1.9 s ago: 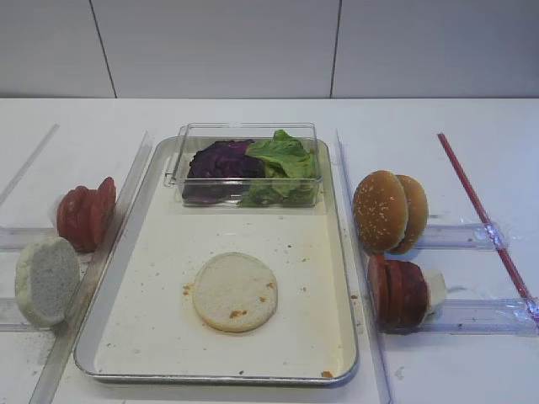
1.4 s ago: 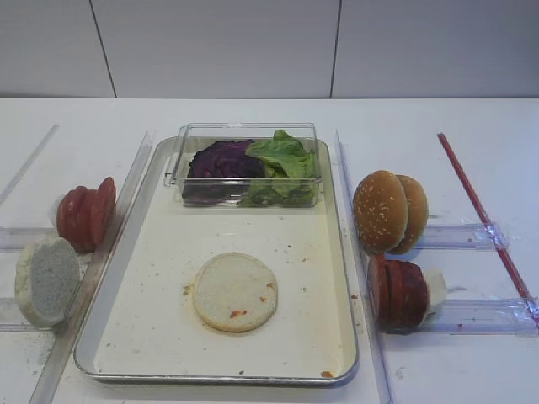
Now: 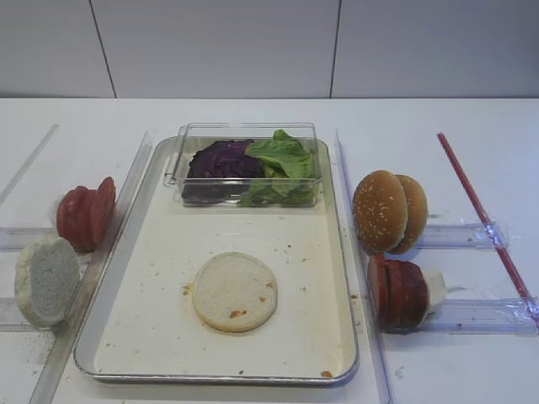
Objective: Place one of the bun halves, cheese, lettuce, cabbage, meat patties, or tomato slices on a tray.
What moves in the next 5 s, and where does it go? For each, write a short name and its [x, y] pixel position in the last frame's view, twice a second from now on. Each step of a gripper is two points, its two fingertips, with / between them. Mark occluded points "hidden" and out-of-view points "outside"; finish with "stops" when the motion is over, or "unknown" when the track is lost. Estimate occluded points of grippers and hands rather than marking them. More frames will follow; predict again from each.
robot's right gripper: outside outside outside outside [333, 58]/[360, 34] [313, 117]/[329, 90] [298, 128]/[311, 103] [283, 137]/[295, 113] [276, 150]/[287, 127] [274, 159]/[282, 138] [275, 177]/[283, 157]

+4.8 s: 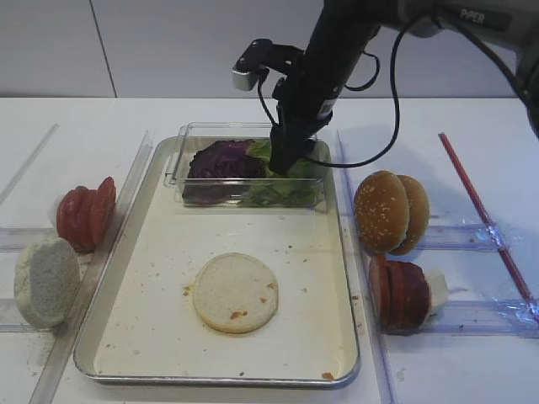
green lettuce leaf: [283, 157] [283, 158] [283, 159] [283, 159] [284, 156] [284, 147] [283, 122] [277, 110] [261, 150] [246, 200] [231, 231]
robot's right gripper: [275, 171]/[283, 151] [275, 178]/[282, 158] [276, 183]/[282, 167] [279, 170]/[283, 161] [282, 166]/[282, 163] [282, 144]/[283, 141] [281, 112]/[282, 110] [285, 101]/[286, 99] [262, 146]/[263, 143] [242, 193]/[243, 190] [226, 225]/[227, 222]

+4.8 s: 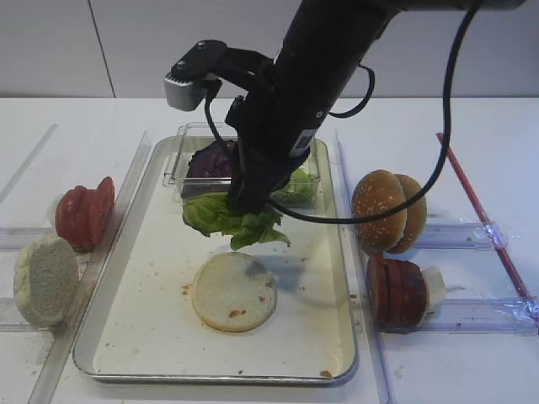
green lettuce leaf: [233, 220] [227, 244] [230, 254] [229, 265] [230, 276] [233, 287] stops
robot's right gripper: [232, 209]/[233, 206] [223, 241]/[224, 238] [224, 237]/[225, 233] [225, 262]/[227, 258] [219, 262]/[221, 258] [217, 277]/[224, 257] [203, 281]/[213, 259] [188, 276]/[216, 242] [164, 190]/[210, 172] [189, 168]/[237, 156] [278, 126]/[320, 121]

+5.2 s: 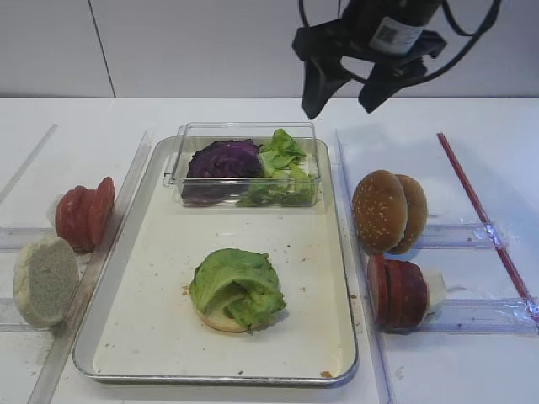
robot's right gripper: [309, 115]/[351, 112] [402, 102]/[447, 96] [487, 63]/outside outside outside outside outside outside outside outside outside

